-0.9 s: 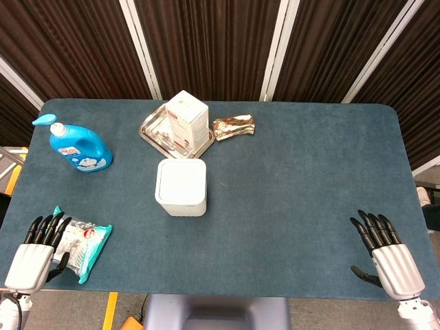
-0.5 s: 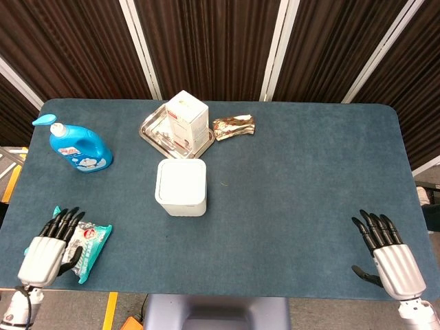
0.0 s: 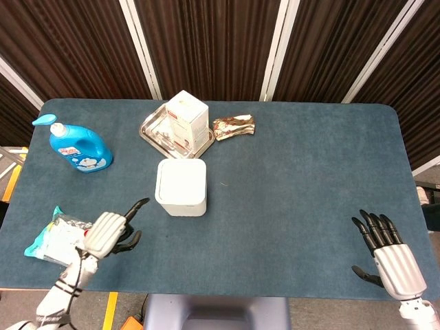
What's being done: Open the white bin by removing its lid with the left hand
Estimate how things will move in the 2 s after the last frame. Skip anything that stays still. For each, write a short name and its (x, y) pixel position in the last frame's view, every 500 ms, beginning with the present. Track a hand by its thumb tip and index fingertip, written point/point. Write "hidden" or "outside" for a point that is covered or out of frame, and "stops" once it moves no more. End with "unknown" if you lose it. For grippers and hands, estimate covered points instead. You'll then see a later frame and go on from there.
left robot hand: (140, 231)/(148, 199) (161, 226)/(172, 194) (174, 224)/(186, 192) (163, 227)/(175, 194) (127, 231)/(137, 198)

